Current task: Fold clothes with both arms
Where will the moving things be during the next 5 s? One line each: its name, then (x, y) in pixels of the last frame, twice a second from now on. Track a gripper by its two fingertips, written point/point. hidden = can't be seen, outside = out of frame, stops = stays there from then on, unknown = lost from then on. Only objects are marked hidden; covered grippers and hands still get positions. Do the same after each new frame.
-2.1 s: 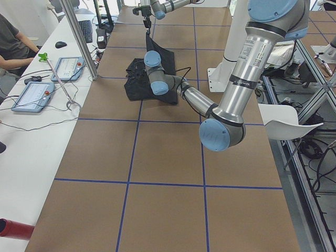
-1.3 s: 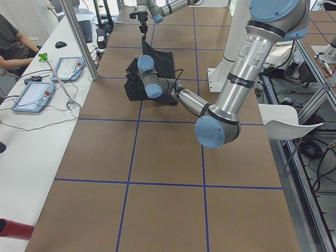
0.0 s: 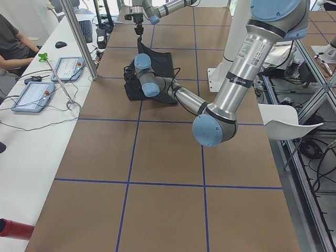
robot's left gripper: (143, 88)/(143, 88) (143, 86)/(142, 86) (141, 87)/(141, 86) (137, 86)/(137, 86) (136, 88)/(136, 88) (135, 92)/(135, 91) (135, 92)/(135, 92) (135, 91)/(135, 91) (135, 92)/(134, 88) (135, 95)/(131, 83) (135, 94)/(131, 82)
robot's right gripper: (141, 40)/(141, 40) (140, 40)/(140, 40) (138, 40)/(138, 40) (137, 39)/(137, 39) (136, 40)/(136, 40) (136, 41)/(137, 41) (136, 41)/(137, 41) (136, 42)/(136, 42) (135, 42)/(136, 42) (133, 40)/(138, 39) (142, 44)/(147, 42)

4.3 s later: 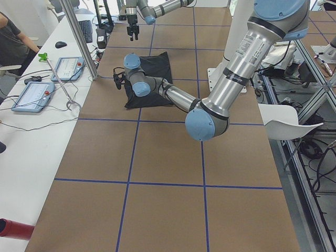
black garment: (150, 81) (150, 81) (150, 81) (150, 81) (150, 81) (150, 81) (152, 80) (155, 79) (164, 79) (170, 80) (171, 80)
robot's left gripper: (135, 94)/(132, 85) (135, 94)/(131, 82) (136, 91)/(132, 78) (136, 88)/(133, 76) (137, 87)/(133, 75) (137, 86)/(133, 74) (137, 85)/(133, 73) (137, 85)/(133, 73) (138, 84)/(134, 72) stops
robot's right gripper: (134, 41)/(137, 40) (139, 42)/(144, 41) (152, 50)/(156, 48) (161, 52)/(164, 49) (164, 55)/(167, 52) (165, 56)/(167, 53) (168, 54)/(169, 53) (182, 52)/(182, 52) (199, 55)/(199, 55) (208, 57)/(208, 57) (200, 54)/(200, 53)

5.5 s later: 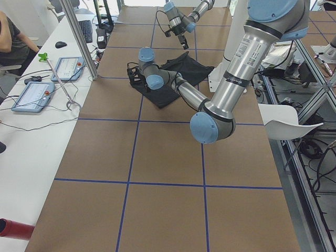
black garment: (172, 79) (172, 79) (172, 79) (172, 79) (172, 79) (172, 79) (172, 79) (172, 78) (170, 79) (168, 79) (164, 80)
robot's left gripper: (149, 94)/(146, 83) (155, 104)/(152, 93) (160, 107)/(157, 97) (161, 108)/(158, 98) (161, 108)/(159, 102) (162, 109)/(160, 103) (162, 104)/(161, 103) (163, 102)/(162, 101) (155, 103)/(154, 103) (139, 99)/(139, 98) (128, 93)/(128, 93)
robot's right gripper: (184, 47)/(186, 46) (178, 44)/(181, 44) (177, 45)/(180, 44) (177, 45)/(180, 45) (177, 45)/(179, 45) (177, 45)/(179, 45) (176, 45)/(179, 45) (176, 45)/(179, 45) (175, 45)/(178, 45) stops

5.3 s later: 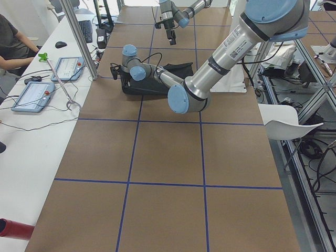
black garment: (159, 80) (156, 80) (155, 80) (154, 80) (153, 80) stops
robot's left gripper: (126, 87)/(126, 87) (124, 83)/(123, 83) (122, 78)/(122, 78) (120, 77)/(120, 77) (117, 76)/(117, 75) (114, 78)/(112, 72) (114, 81)/(113, 70) (123, 87)/(122, 75) (128, 91)/(127, 79) (133, 94)/(132, 82) (135, 95)/(134, 82)
robot's right gripper: (173, 44)/(176, 44) (172, 44)/(175, 44) (172, 44)/(175, 43) (172, 43)/(175, 43) (171, 43)/(174, 43) (171, 43)/(174, 43) (171, 44)/(173, 44) (172, 51)/(174, 50) (175, 58)/(176, 54) (182, 63)/(181, 56) (186, 69)/(184, 60)

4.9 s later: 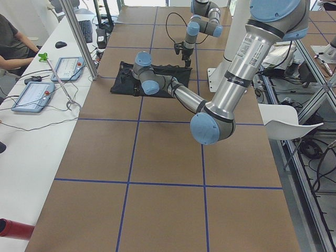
robot's right gripper: (186, 67)/(184, 59) (187, 72)/(184, 63) (187, 72)/(184, 63) (187, 72)/(184, 63) (186, 71)/(183, 62) (187, 71)/(183, 62) (186, 69)/(183, 61) (185, 67)/(182, 58) (184, 62)/(180, 53) (181, 59)/(178, 50) (178, 64)/(175, 56)

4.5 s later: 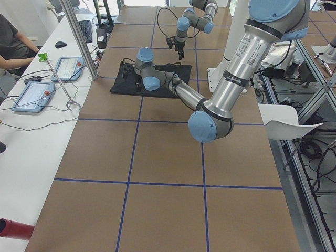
robot's right gripper: (181, 59)/(178, 50) (178, 64)/(175, 56) (178, 66)/(174, 58) (178, 66)/(174, 58) (176, 65)/(173, 57) (175, 63)/(172, 54) (174, 58)/(171, 50) (170, 60)/(166, 52) (166, 66)/(163, 58) stops

